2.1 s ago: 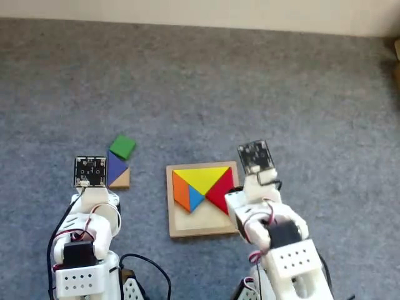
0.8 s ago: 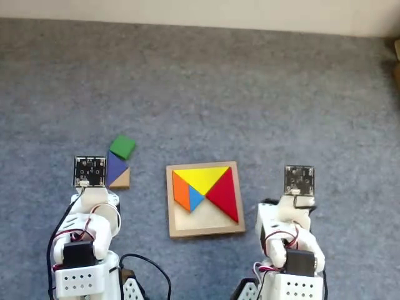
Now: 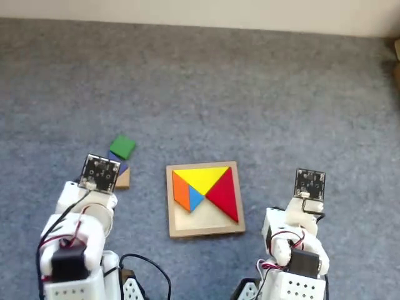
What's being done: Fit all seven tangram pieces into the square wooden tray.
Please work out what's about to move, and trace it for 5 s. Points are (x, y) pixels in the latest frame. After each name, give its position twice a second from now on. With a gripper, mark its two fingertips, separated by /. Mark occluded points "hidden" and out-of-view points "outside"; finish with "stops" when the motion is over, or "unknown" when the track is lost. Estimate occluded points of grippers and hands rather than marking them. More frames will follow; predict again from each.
green square piece: (123, 147) (123, 147) (123, 147) (123, 147) (130, 151) (139, 157) (144, 160) hidden hidden hidden hidden
left gripper: (91, 197)/(98, 199) (89, 177)/(104, 184) (103, 158)/(121, 168) (109, 150)/(128, 161) (119, 152)/(137, 163) (130, 156)/(148, 166) (148, 169)/(162, 177) (164, 184)/(174, 191) (169, 186)/(179, 194) (165, 186)/(178, 195) (146, 175)/(163, 186)

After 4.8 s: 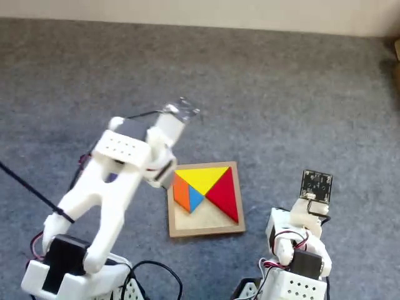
green square piece: hidden hidden (142, 164) (142, 164) (151, 169) (186, 191) (199, 205) (202, 211) (204, 212) stops
left gripper: (151, 178)/(167, 189) (139, 171)/(158, 181) (129, 165)/(151, 175) (130, 163)/(152, 175) (140, 167)/(161, 180) (178, 186)/(197, 200) (192, 200)/(210, 215) (186, 198)/(206, 214) (165, 181)/(191, 196) (137, 174)/(168, 188) (117, 180)/(150, 192)

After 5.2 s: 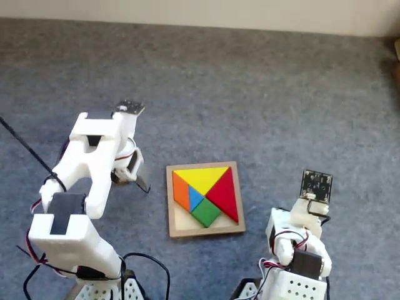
small tan triangle piece: (122, 177) (123, 171) (122, 167) (122, 165) (130, 167) (164, 172) hidden hidden (209, 208) (213, 210) (218, 213)
left gripper: (114, 181)/(148, 193) (116, 173)/(141, 184) (117, 167)/(140, 177) (115, 164)/(138, 171) (124, 164)/(137, 169) (159, 170)/(171, 177) (195, 196)/(205, 204) (209, 213)/(218, 223) (207, 209)/(215, 217) (204, 207)/(212, 215) (202, 208)/(210, 215)
right gripper: (279, 209)/(299, 216) (279, 209)/(299, 216) (279, 209)/(299, 216) (279, 209)/(299, 216) (280, 209)/(300, 216) (280, 209)/(300, 216) (298, 207)/(317, 218) (302, 207)/(321, 218) stops

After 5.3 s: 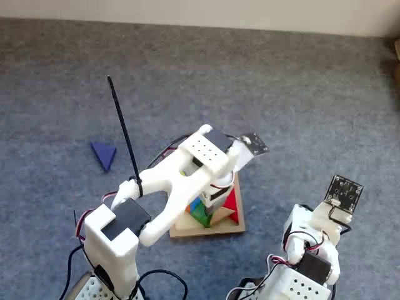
purple triangle piece: (104, 154) (104, 154) (104, 154) (104, 154) (104, 154) (104, 154) (104, 154) (105, 154) (106, 154) (101, 153) (89, 156)
left gripper: (201, 208)/(208, 215) (205, 208)/(212, 214) (209, 206)/(216, 213) (210, 204)/(217, 211) (195, 193)/(207, 201) (134, 175)/(161, 180) (86, 160)/(125, 162) (93, 154)/(130, 154) (94, 143)/(135, 142) (92, 147)/(137, 148) (78, 150)/(127, 155)

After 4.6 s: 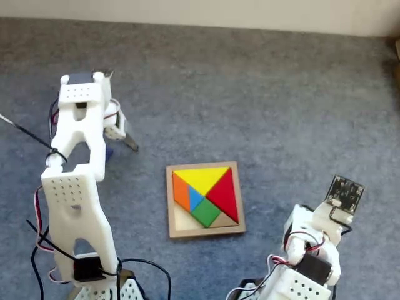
purple triangle piece: (100, 153) (86, 157) (84, 159) (80, 162) (75, 164) (81, 164) (82, 169) (100, 171) (134, 177) (157, 182) (168, 184)
left gripper: (91, 149)/(138, 150) (75, 151)/(124, 156) (69, 156)/(119, 160) (62, 161)/(110, 163) (63, 163)/(105, 166) (72, 165)/(93, 169) (73, 171)/(94, 174) (92, 170)/(112, 175) (127, 174)/(146, 181) (151, 179)/(168, 189) (160, 183)/(179, 187)

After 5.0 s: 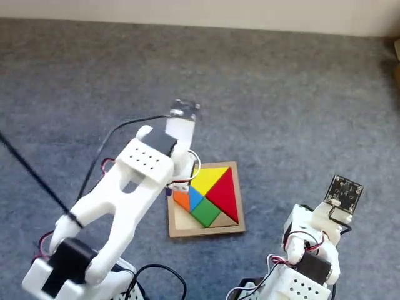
purple triangle piece: (168, 184) (178, 193) (182, 192) (185, 189) (186, 189) (186, 189) (186, 189) (186, 189) (186, 189) (186, 189) (180, 186)
left gripper: (160, 183)/(179, 187) (171, 195)/(190, 188) (174, 194)/(193, 186) (171, 193)/(221, 169) (144, 182)/(199, 148) (94, 175)/(144, 139) (84, 195)/(131, 162) (86, 198)/(132, 164) (88, 199)/(133, 165) stops
right gripper: (302, 207)/(321, 218) (302, 207)/(321, 218) (302, 207)/(321, 218) (302, 207)/(321, 218) (302, 207)/(321, 218) (299, 207)/(318, 216) (290, 184)/(309, 193) (236, 193)/(253, 189) (193, 200)/(210, 187) (177, 200)/(192, 188) (175, 196)/(190, 184)

